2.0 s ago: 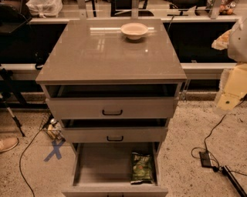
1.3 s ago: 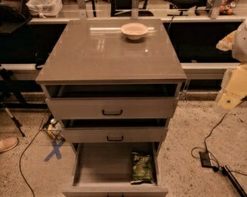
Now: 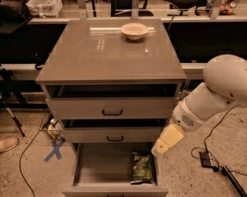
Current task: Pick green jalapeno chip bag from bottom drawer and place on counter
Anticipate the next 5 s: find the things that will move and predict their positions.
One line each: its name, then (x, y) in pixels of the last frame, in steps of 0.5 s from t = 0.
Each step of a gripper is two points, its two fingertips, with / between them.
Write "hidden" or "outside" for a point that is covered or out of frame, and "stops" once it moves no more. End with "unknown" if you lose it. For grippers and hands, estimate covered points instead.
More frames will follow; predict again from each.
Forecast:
robot gripper with yellow fingers: (154, 154)/(170, 117) (150, 155)/(166, 121) (139, 159)/(155, 130) (130, 160)/(146, 135) (128, 160)/(143, 138) (124, 161)/(140, 141) (122, 162)/(138, 144) (120, 163)/(136, 147) (118, 164)/(135, 149) (118, 163)/(134, 150) (120, 162)/(137, 151)

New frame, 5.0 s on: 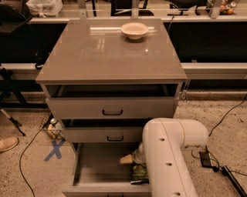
green jalapeno chip bag: (142, 168) (142, 168) (142, 168) (141, 168) (140, 169) (139, 168) (139, 168) (137, 168) (135, 167) (136, 166) (137, 164)
robot gripper with yellow fingers: (120, 162)/(137, 151) (123, 160)/(140, 154) (125, 159)/(142, 157) (126, 159)/(141, 160) (128, 161)/(139, 161) (131, 162)/(137, 161) (132, 162)/(136, 160) (132, 162)/(136, 160) (131, 161)/(135, 159) (132, 161)/(135, 158) (133, 159)/(137, 156)

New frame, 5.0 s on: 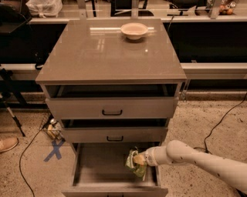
green jalapeno chip bag: (137, 164) (139, 159) (142, 153) (142, 153) (142, 149) (150, 128) (160, 108) (162, 101) (165, 78) (163, 50) (155, 36)
robot gripper with yellow fingers: (133, 159)/(137, 156) (136, 156)/(140, 152) (140, 153)/(145, 147) (141, 152)/(146, 147) (141, 148)/(146, 142) (151, 129)/(156, 122) (166, 111)/(171, 101) (169, 104)/(173, 94) (174, 82)/(178, 71) (171, 52)/(176, 41) (158, 32)/(165, 23)

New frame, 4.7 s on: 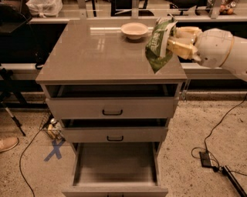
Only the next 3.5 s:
green jalapeno chip bag: (161, 44) (153, 32) (144, 25) (138, 29) (122, 47) (107, 64) stops
robot gripper with yellow fingers: (167, 43)/(173, 33) (154, 27)/(161, 18) (144, 18)/(151, 11) (136, 22)/(143, 14) (125, 33)/(135, 15) (117, 47)/(133, 13) (118, 54)/(136, 12) (121, 56)/(138, 14)

